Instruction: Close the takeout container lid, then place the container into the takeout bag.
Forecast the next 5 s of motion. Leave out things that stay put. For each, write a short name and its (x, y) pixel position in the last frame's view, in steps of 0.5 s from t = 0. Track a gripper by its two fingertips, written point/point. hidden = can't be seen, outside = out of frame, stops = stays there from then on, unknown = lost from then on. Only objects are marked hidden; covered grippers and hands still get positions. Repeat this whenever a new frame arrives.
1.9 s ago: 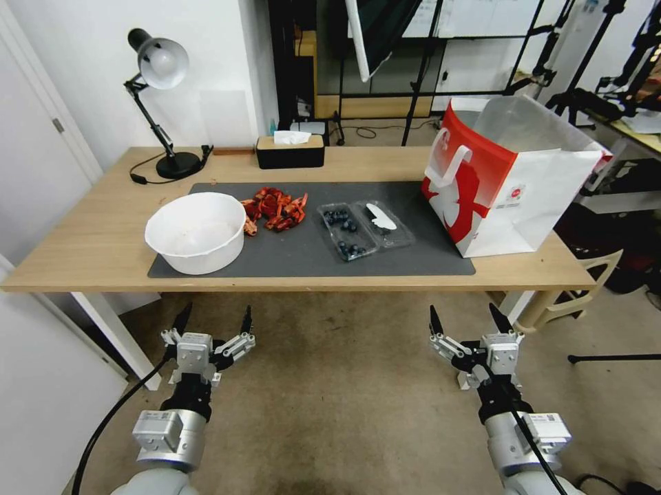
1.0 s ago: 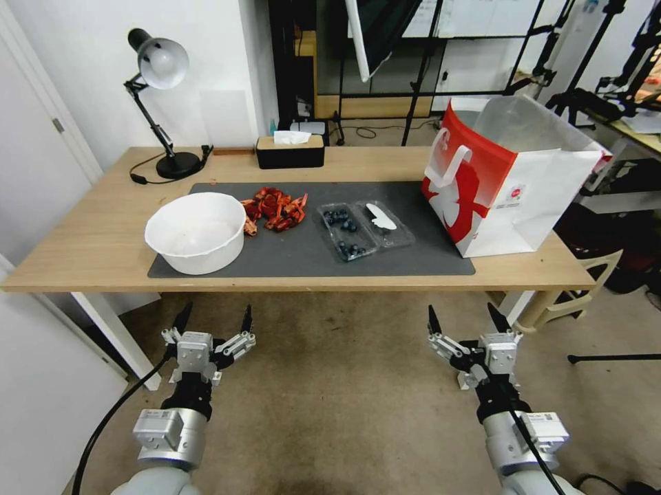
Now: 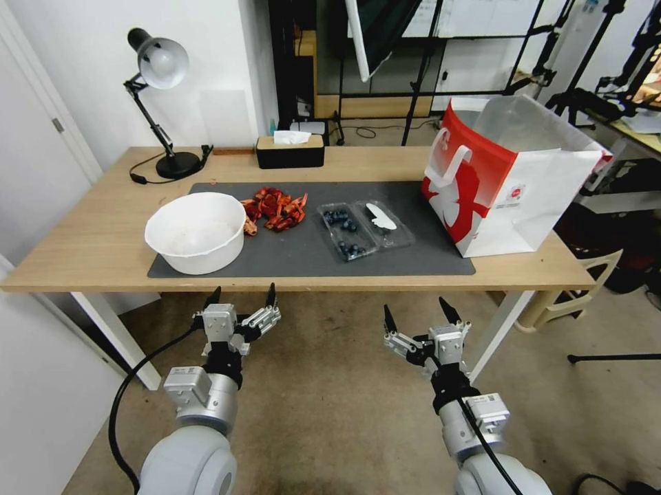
clear plastic blueberry container: (365, 229) (365, 229) (365, 229) (365, 229) (365, 229) (364, 229) (362, 228) (360, 227) (355, 227) (346, 231) (345, 232)
robot's left gripper: (222, 288)/(273, 284) (224, 292)/(274, 291) (217, 298)/(267, 296) (209, 301)/(260, 298) (207, 303)/(257, 299) (205, 306)/(256, 301) (205, 307)/(256, 302) (205, 310)/(255, 305) stops
robot's right gripper: (439, 299)/(386, 307) (443, 280)/(394, 279) (412, 260)/(383, 244) (393, 251)/(371, 226) (385, 254)/(365, 227) (379, 254)/(360, 225) (372, 250)/(354, 222) (368, 242)/(348, 215) (354, 243)/(333, 217) (346, 248)/(323, 223) (345, 253)/(321, 227)

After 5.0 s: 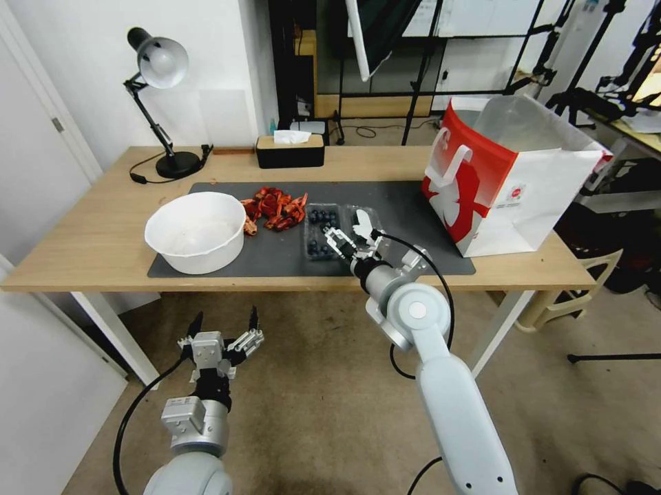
robot's right gripper: (345, 253)/(321, 227) (353, 257)/(329, 232) (428, 255)/(385, 252) (458, 286)/(408, 291) (448, 296)/(399, 301) (411, 295)/(372, 291) (361, 271)/(348, 242) (350, 263)/(342, 230) (352, 259)/(348, 225) stops

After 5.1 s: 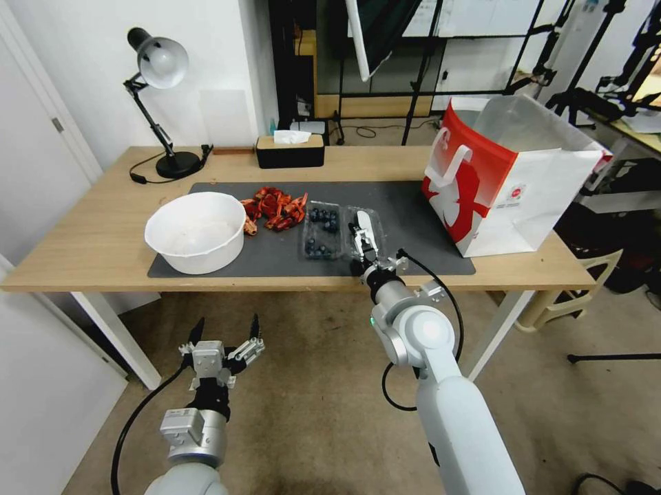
clear plastic blueberry container: (344, 232) (344, 232) (342, 229) (333, 226) (324, 225) stops
robot's left gripper: (205, 319)/(256, 314) (204, 320)/(254, 315) (204, 321)/(255, 316) (205, 322)/(255, 318) (206, 325)/(256, 320) (207, 326)/(257, 321) (209, 319)/(259, 313) (219, 294)/(260, 279) (258, 263)/(285, 240) (265, 248)/(287, 225) (275, 230)/(297, 209)
robot's right gripper: (354, 260)/(350, 225) (356, 257)/(352, 223) (378, 235)/(369, 202) (360, 210)/(344, 186) (326, 219)/(310, 197) (321, 229)/(308, 200) (321, 233)/(313, 219) (320, 229)/(320, 229) stops

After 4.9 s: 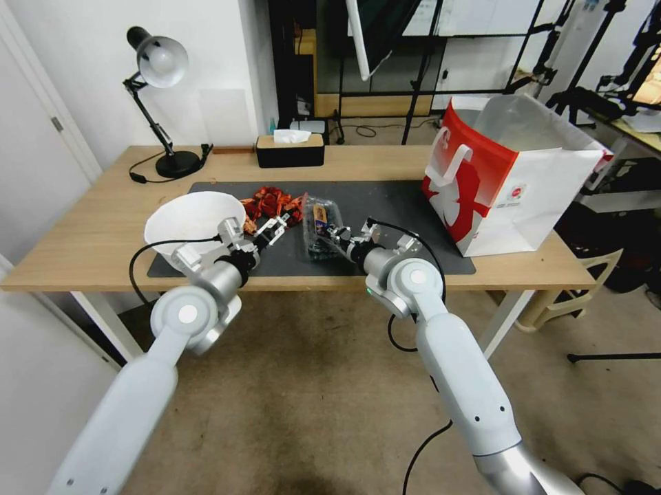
clear plastic blueberry container: (324, 227) (324, 228) (324, 230) (324, 230) (327, 228) (329, 226) (329, 224) (333, 218) (335, 198) (345, 125) (389, 49)
robot's left gripper: (272, 232)/(294, 210) (289, 233)/(313, 215) (299, 236)/(324, 220) (310, 237)/(334, 222) (315, 235)/(327, 228) (319, 230)/(320, 230) (319, 228)/(319, 227) (321, 222)/(321, 222) (332, 204)/(332, 204) (329, 131)/(330, 131) (375, 35)/(376, 35)
robot's right gripper: (324, 229)/(324, 229) (326, 231)/(326, 231) (326, 231)/(326, 231) (326, 233)/(326, 233) (326, 235)/(326, 235) (326, 235)/(326, 235) (326, 235)/(326, 235) (356, 230)/(356, 230) (423, 226)/(410, 226) (445, 266)/(404, 270) (436, 278)/(389, 283)

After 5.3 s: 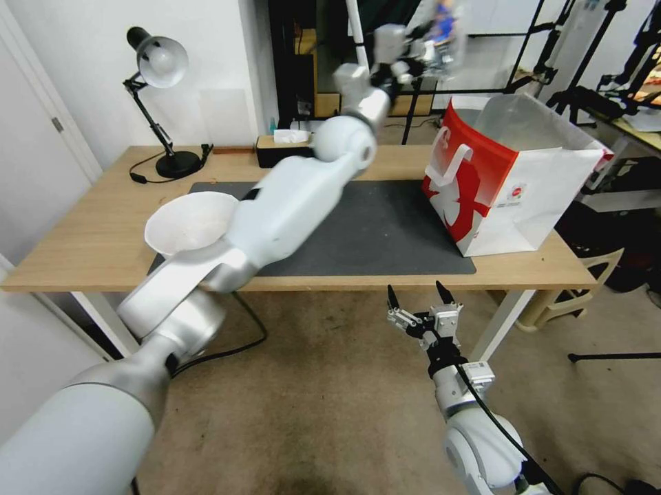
clear plastic blueberry container: (439, 26) (500, 49) (517, 78) hidden hidden hidden hidden hidden hidden hidden hidden
robot's left gripper: (446, 12)/(446, 12) (492, 31)/(492, 31) (504, 80)/(504, 80) (492, 81)/(513, 96) (473, 68)/(520, 91) (432, 83)/(483, 99) (325, 173)/(368, 185) (248, 220)/(294, 227) (202, 286)/(252, 284) (195, 308)/(245, 304) (196, 301)/(246, 298)

